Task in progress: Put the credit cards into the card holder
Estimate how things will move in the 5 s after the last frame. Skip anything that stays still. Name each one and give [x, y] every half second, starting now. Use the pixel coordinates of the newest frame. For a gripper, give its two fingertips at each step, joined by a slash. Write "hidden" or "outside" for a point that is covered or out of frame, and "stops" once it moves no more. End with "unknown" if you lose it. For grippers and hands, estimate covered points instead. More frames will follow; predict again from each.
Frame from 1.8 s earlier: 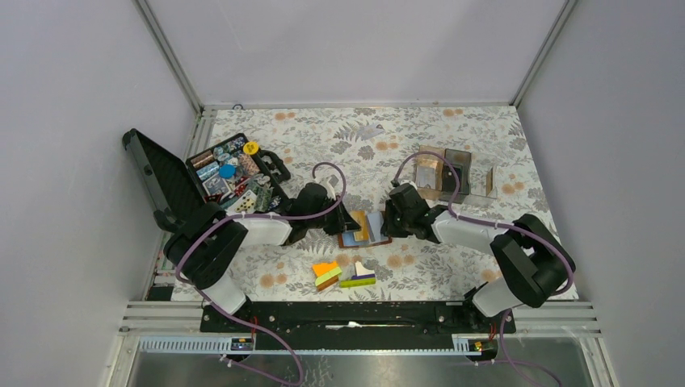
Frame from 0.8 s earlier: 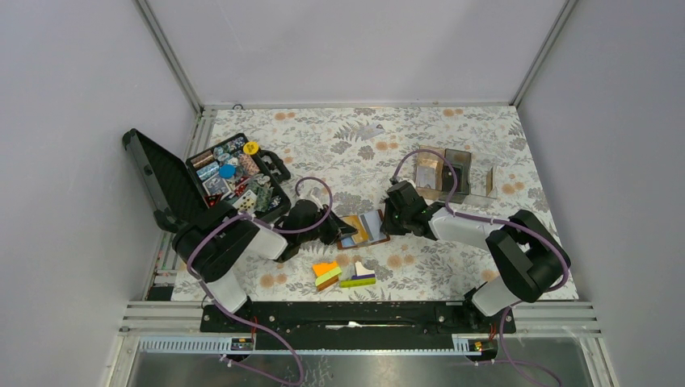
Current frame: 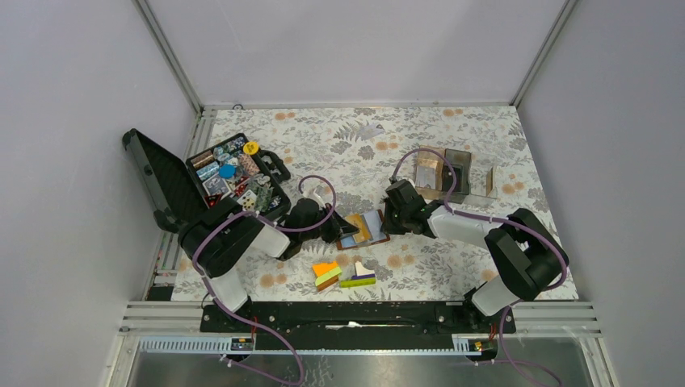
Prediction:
robot's left gripper: [358, 229]/[358, 229] [358, 231]/[358, 230] [359, 232]/[359, 231] [359, 232]/[359, 232] [362, 231]/[362, 231] [358, 233]/[365, 228] [351, 233]/[360, 228] [360, 230]/[367, 227] [361, 230]/[370, 227] [364, 229]/[372, 227] [362, 226]/[376, 222]

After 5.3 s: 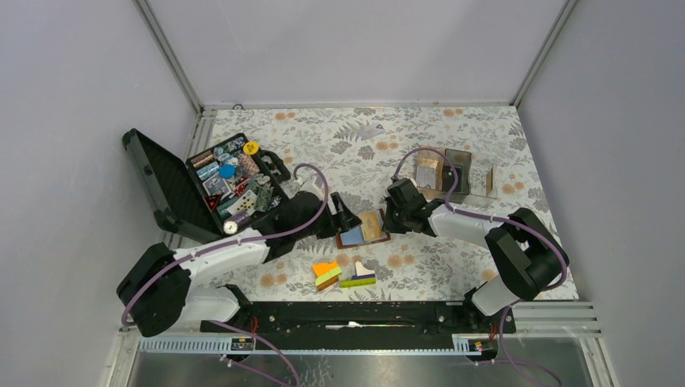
robot's left gripper: [342, 226]/[360, 220] [332, 244]/[349, 236] [343, 237]/[345, 236] [331, 224]/[332, 224] [324, 227]/[331, 228] [338, 223]/[350, 225] [354, 219]/[365, 221] [366, 225]/[371, 226] [363, 233]/[371, 234] [353, 230]/[368, 232] [347, 228]/[359, 226]
robot's right gripper: [384, 228]/[384, 228] [383, 229]/[383, 229] [382, 229]/[382, 229] [377, 222]/[393, 223] [373, 229]/[390, 231] [366, 224]/[382, 228] [366, 220]/[382, 228] [377, 220]/[392, 231] stops

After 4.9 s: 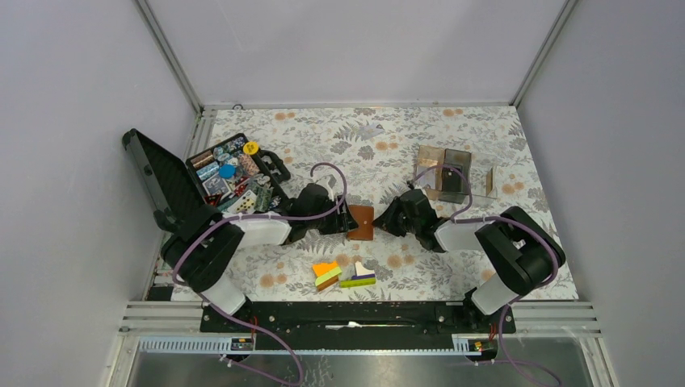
brown leather card holder: [360, 222] [359, 217] [344, 197] [333, 226] [333, 229] [333, 231] [333, 233] [333, 233] [333, 233] [330, 231] [327, 231]
robot's left gripper: [345, 227]/[358, 225] [360, 224]/[361, 224] [339, 203]/[340, 204] [325, 230]/[326, 231] [326, 234]/[326, 235] [326, 236]/[326, 237] [325, 237]/[325, 238] [324, 235]/[324, 236] [323, 234]/[323, 235] [322, 232]/[323, 232] [316, 232]/[317, 233]
robot's right gripper: [374, 222]/[376, 223] [375, 221]/[378, 223] [378, 205]/[390, 204] [361, 221]/[365, 213] [344, 237]/[346, 230] [348, 241]/[349, 235] [350, 242]/[350, 242] [352, 246]/[352, 246] [353, 249]/[353, 249] [352, 246]/[352, 246] [341, 244]/[341, 244]

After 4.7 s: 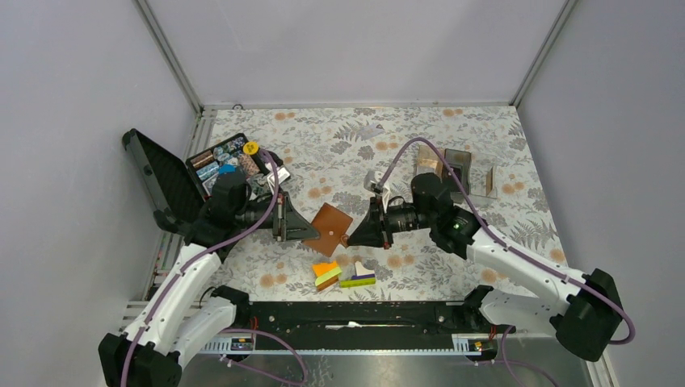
brown leather card holder: [327, 230] [327, 231] [327, 233] [326, 233] [320, 222] [316, 212] stops
robot's left gripper: [318, 231]/[319, 232] [317, 233]/[318, 234] [319, 235]/[320, 236] [319, 237]/[321, 238] [315, 223]/[317, 224] [309, 217]/[312, 217] [313, 217]/[316, 217] stops
robot's right gripper: [347, 242]/[347, 242] [337, 244]/[337, 244] [334, 245]/[334, 245] [335, 242]/[335, 242] [338, 227]/[349, 216] [334, 225]/[345, 224] [323, 211]/[332, 211] [324, 210]/[329, 210] [324, 209]/[332, 209] [334, 207]/[339, 207] [338, 207]/[346, 207]

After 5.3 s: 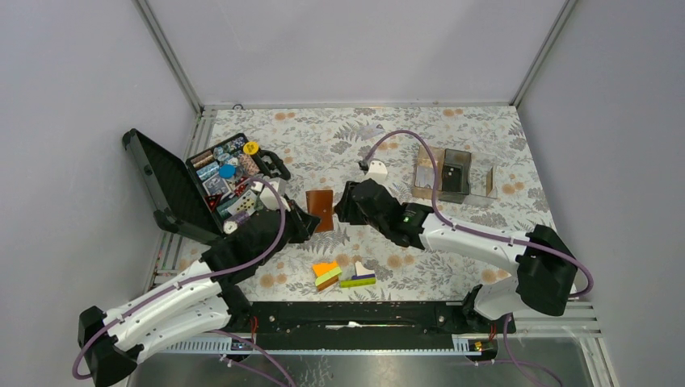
robot's right gripper: [336, 207]/[346, 207] [333, 209]/[345, 209] [333, 209]/[340, 209] [337, 209]/[337, 209] [339, 209]/[339, 209] [332, 209]/[332, 209] [330, 212]/[330, 212] [329, 213]/[329, 213] stops

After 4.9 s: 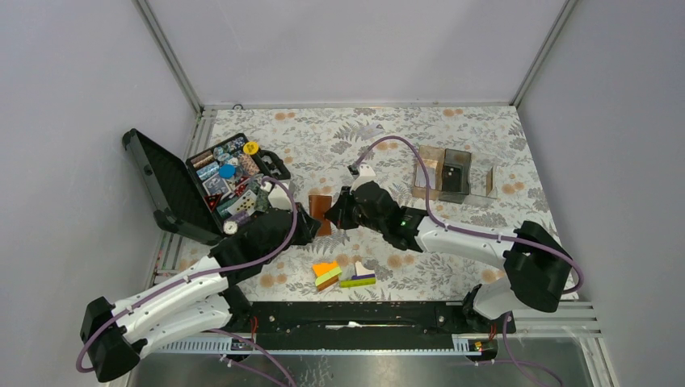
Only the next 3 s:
robot's left gripper: [317, 222]/[320, 222] [319, 224]/[322, 225] [321, 228]/[323, 228] [322, 228]/[325, 229] [322, 221]/[325, 221] [317, 230]/[328, 228] [270, 196]/[298, 187]
robot's right gripper: [326, 214]/[326, 214] [326, 217]/[326, 217] [326, 220]/[326, 220] [326, 221]/[326, 221] [328, 214]/[340, 212] [379, 196]/[406, 199] [411, 186]/[441, 189]

